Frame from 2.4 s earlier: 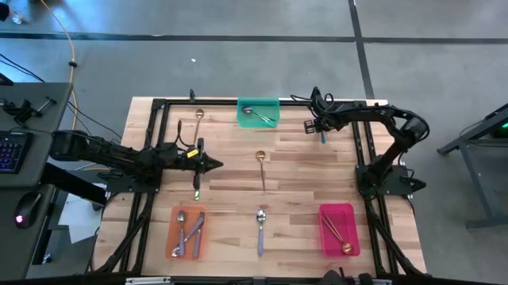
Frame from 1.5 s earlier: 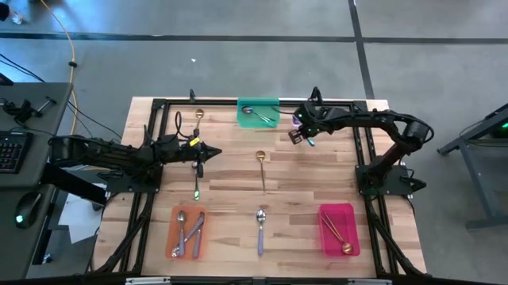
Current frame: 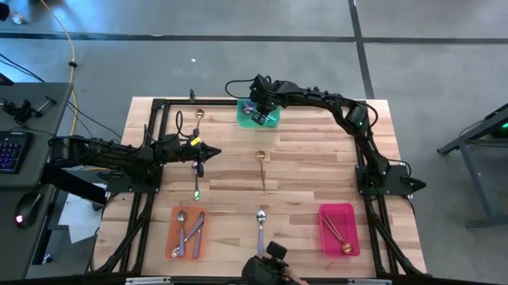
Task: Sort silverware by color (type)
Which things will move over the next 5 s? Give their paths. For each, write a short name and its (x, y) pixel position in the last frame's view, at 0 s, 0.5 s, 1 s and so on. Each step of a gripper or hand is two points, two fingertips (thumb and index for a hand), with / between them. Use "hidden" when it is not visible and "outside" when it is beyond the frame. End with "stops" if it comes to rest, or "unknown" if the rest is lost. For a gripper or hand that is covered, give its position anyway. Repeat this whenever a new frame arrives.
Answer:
gold spoon: (262, 169) (262, 169) (262, 169) (264, 168) (273, 177) (302, 201) (330, 222) (336, 227) stops
robot's left gripper: (222, 151)/(222, 151) (221, 152)/(221, 152) (221, 152)/(221, 152) (221, 152)/(221, 152) (220, 153)/(220, 153) (220, 153)/(220, 153) (220, 153)/(220, 153) (220, 152)/(220, 152) (221, 153)/(221, 153) (217, 158)/(217, 158) (193, 171)/(195, 173)
robot's right gripper: (260, 110)/(261, 108) (260, 134)/(260, 133) (262, 164)/(267, 162) (263, 164)/(266, 162) (263, 169)/(263, 169) (293, 182)/(293, 182) (330, 207)/(330, 207) (335, 221)/(335, 221) (338, 214)/(341, 211) (314, 183)/(314, 183) (280, 176)/(280, 176)

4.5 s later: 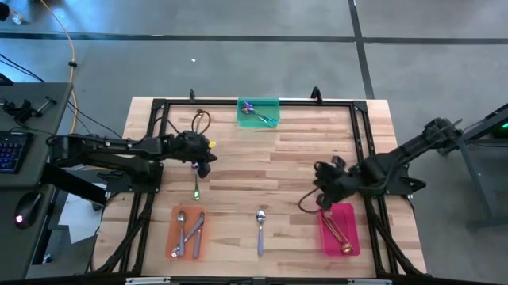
iridescent spoon: (196, 180) (196, 180) (203, 169) (210, 159) (216, 149) (217, 143) (218, 137) (227, 130) (250, 119) (260, 115) (261, 114)
robot's left gripper: (217, 158)/(217, 158) (193, 171)/(195, 173) (192, 171)/(196, 173) (203, 163)/(203, 163) (221, 141)/(221, 141) (218, 131)/(218, 131) (217, 131)/(217, 131) (220, 132)/(220, 135) (220, 134)/(222, 138) (220, 134)/(221, 138) (221, 140)/(222, 142)
robot's right gripper: (314, 183)/(314, 183) (280, 176)/(280, 176) (274, 173)/(274, 173) (270, 172)/(270, 172) (243, 167)/(243, 165) (220, 150)/(223, 141) (212, 148)/(212, 146) (230, 130)/(230, 130) (264, 106)/(264, 106) (261, 110)/(262, 108) (259, 137)/(260, 137)

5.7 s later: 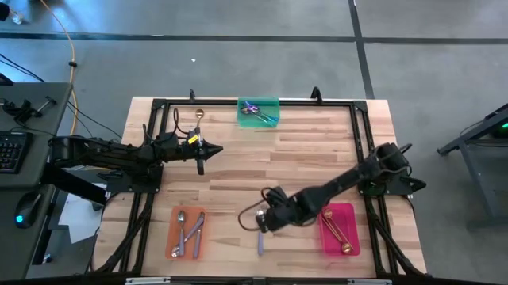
silver spoon with lavender handle: (260, 232) (260, 232) (260, 233) (261, 225) (241, 221) (208, 224) (194, 230) (193, 234) stops
robot's left gripper: (223, 148)/(223, 148) (223, 149)/(223, 149) (223, 151)/(223, 151) (223, 150)/(223, 150) (221, 147)/(221, 147) (220, 144)/(220, 144) (220, 143)/(220, 143) (220, 144)/(220, 144) (214, 139)/(214, 139) (198, 131)/(200, 132) (193, 125)/(198, 127)
robot's right gripper: (267, 213)/(268, 212) (260, 225)/(266, 222) (257, 223)/(263, 220) (259, 218)/(260, 217) (242, 215)/(242, 215) (207, 216)/(207, 216) (188, 221)/(188, 221) (191, 229)/(192, 225) (203, 204)/(203, 204) (227, 179)/(227, 179) (252, 168)/(252, 168)

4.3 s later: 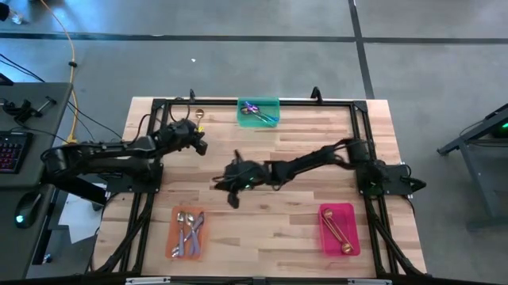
gold spoon: (197, 126) (196, 126) (196, 126) (200, 129) (213, 140) (230, 149) (234, 152) (238, 156) (272, 174) (313, 196) (335, 215)
robot's left gripper: (204, 134)/(205, 134) (190, 128)/(195, 130) (195, 126)/(199, 128) (197, 133)/(198, 134) (209, 146)/(209, 147) (236, 152)/(236, 152) (239, 158)/(239, 158) (239, 159)/(239, 159) (238, 159)/(239, 162) (230, 164)/(230, 164) (224, 161)/(224, 161)
robot's right gripper: (213, 189)/(213, 189) (246, 170)/(246, 170) (253, 170)/(253, 170) (254, 177)/(254, 177) (263, 180)/(263, 180) (255, 169)/(256, 167) (243, 154)/(246, 147) (240, 151)/(241, 151) (249, 150)/(249, 150) (304, 190)/(304, 190) (335, 214)/(335, 214)

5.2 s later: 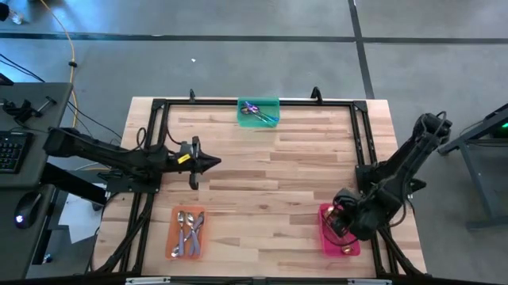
human hand: outside outside outside outside outside outside outside outside outside (21, 246)/(7, 229) (29, 233)/(19, 214)
robot's left gripper: (222, 161)/(222, 161) (216, 160)/(216, 160) (208, 159)/(208, 159) (202, 156)/(202, 156) (198, 148)/(198, 148) (198, 147)/(198, 147) (198, 148)/(198, 148) stops
robot's right gripper: (336, 220)/(336, 220) (335, 222)/(336, 221) (323, 212)/(325, 208) (278, 177)/(278, 176) (289, 152)/(289, 152) (312, 148)/(312, 148) (322, 144)/(322, 144) (326, 135)/(326, 135) stops

